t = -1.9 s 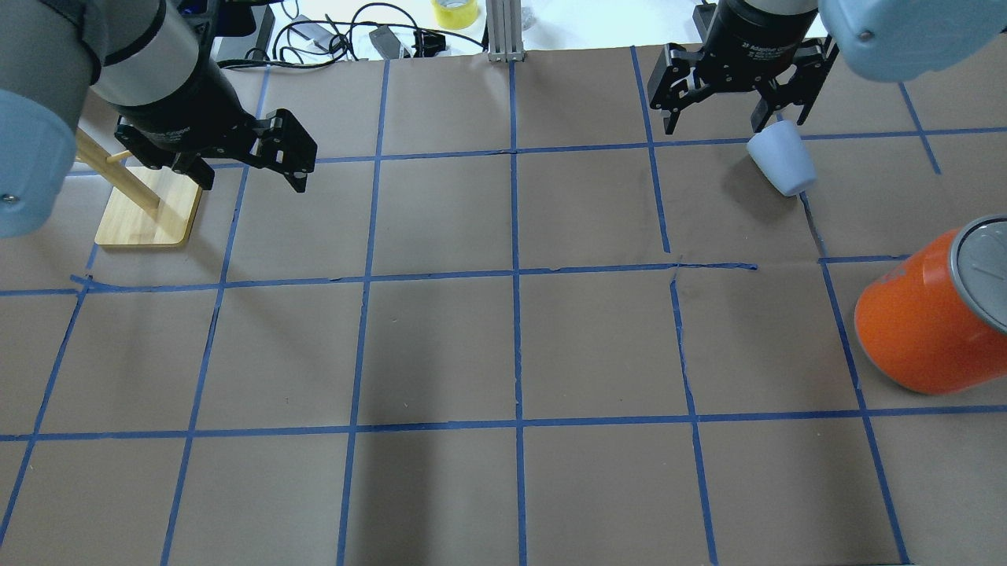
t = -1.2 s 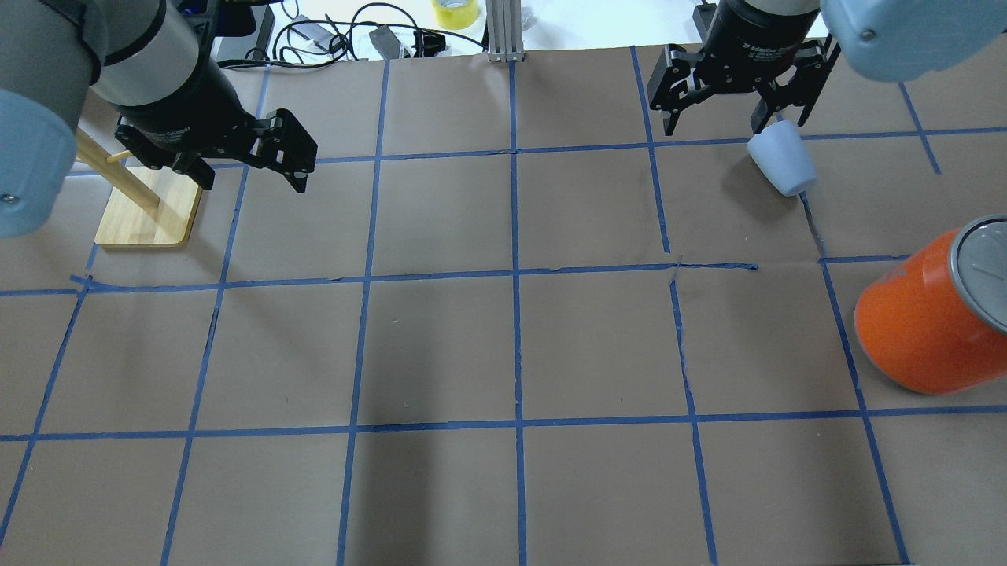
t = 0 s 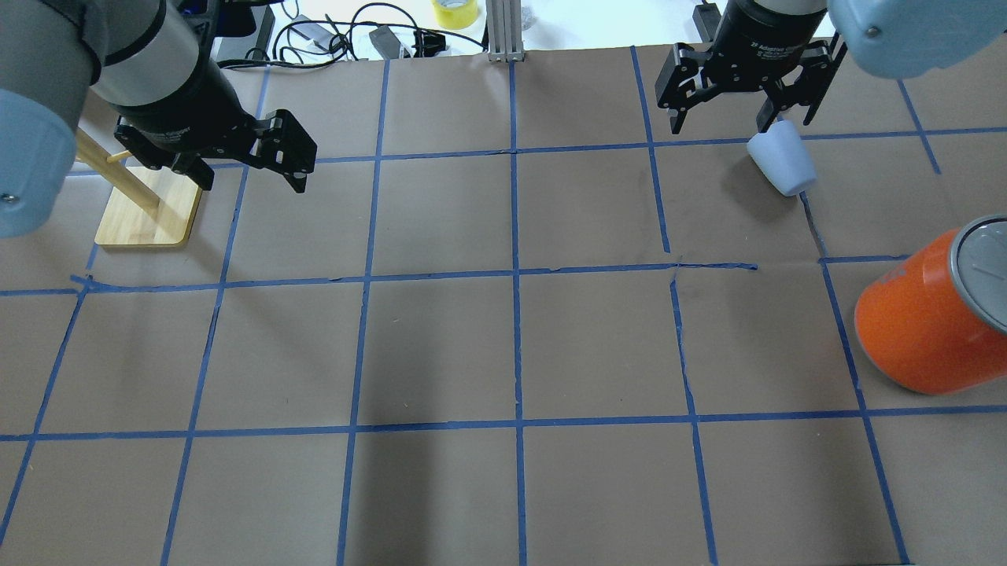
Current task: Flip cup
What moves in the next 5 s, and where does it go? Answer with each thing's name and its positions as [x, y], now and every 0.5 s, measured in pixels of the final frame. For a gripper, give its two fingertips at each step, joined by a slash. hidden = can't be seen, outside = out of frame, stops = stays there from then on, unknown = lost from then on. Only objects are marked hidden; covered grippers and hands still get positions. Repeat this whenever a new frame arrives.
light blue cup: [782, 159] [782, 159] [782, 159] [782, 159] [782, 159] [782, 158] [783, 158] [784, 152] [686, 130] [592, 148] [509, 183]
robot's right gripper: [678, 127]/[757, 126] [679, 122]/[754, 119] [740, 107]/[806, 97] [758, 120]/[810, 97] [768, 143]/[810, 116] [770, 159]/[811, 134] [765, 169]/[804, 148] [765, 156]/[801, 138] [671, 138]/[703, 111] [546, 170]/[566, 132] [466, 216]/[471, 174]

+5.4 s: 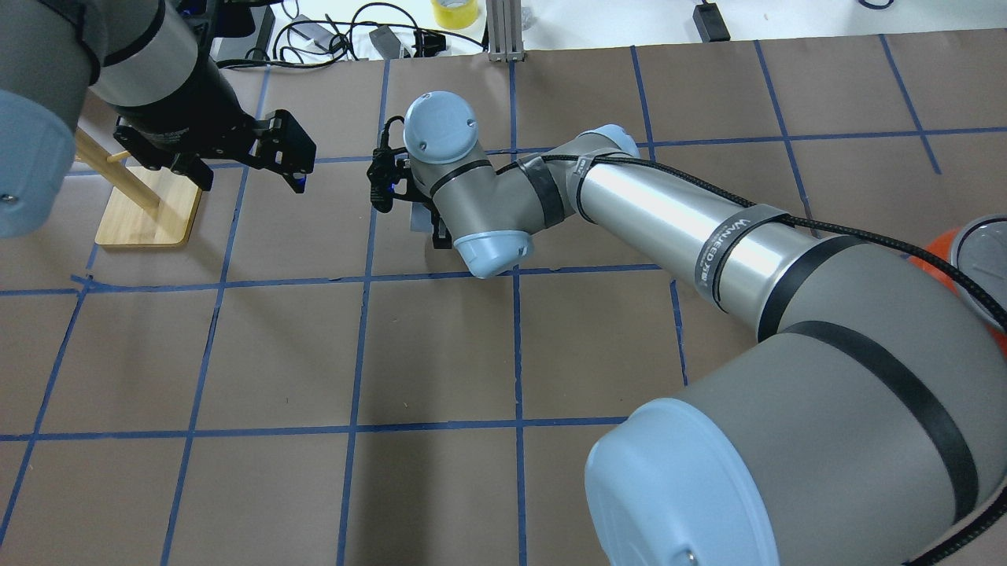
robot's left gripper: [214, 184]/[298, 185] [214, 184]/[298, 185] [214, 184]/[298, 185] [214, 184]/[298, 185] [214, 184]/[298, 185] [214, 184]/[298, 185] [219, 183]/[301, 183] [288, 189]/[354, 182] [319, 187]/[375, 177] [334, 187]/[383, 170] [377, 210]/[417, 185]
robot's right gripper: [443, 240]/[443, 198] [444, 253]/[444, 211] [444, 250]/[445, 200] [483, 210]/[493, 158] [619, 139]/[661, 102] [693, 124]/[760, 113] [714, 123]/[790, 118] [692, 124]/[771, 123] [687, 130]/[768, 127] stops

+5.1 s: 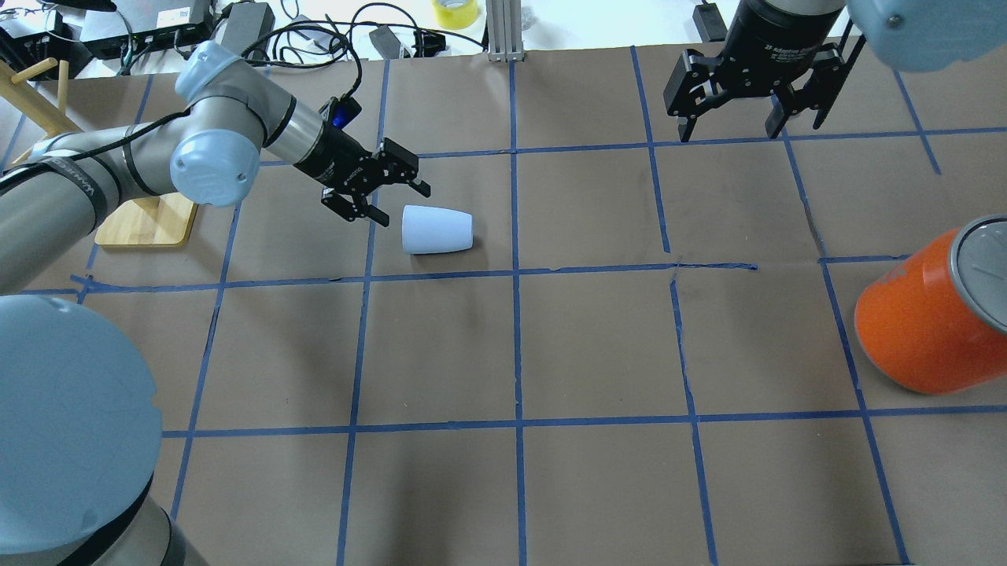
light blue cup: [437, 230] [441, 217] [444, 204] [376, 185] [299, 171] [280, 172] [286, 181] stops
robot's left gripper: [388, 219]/[426, 192] [424, 227]/[449, 203] [449, 195]/[451, 193] [386, 165]/[389, 163] [303, 167]/[306, 167] [290, 175]/[293, 176] [292, 184]/[295, 185] [273, 171]/[307, 177] [220, 147]/[284, 157] [162, 136]/[243, 143] [200, 163]/[284, 161]
robot's right gripper: [686, 135]/[766, 132] [686, 137]/[766, 134] [686, 158]/[765, 154] [698, 160]/[778, 154] [707, 161]/[788, 153] [705, 160]/[785, 152] [706, 161]/[786, 154] [706, 163]/[787, 156] [703, 161]/[784, 154] [697, 155]/[779, 150] [695, 157]/[777, 152]

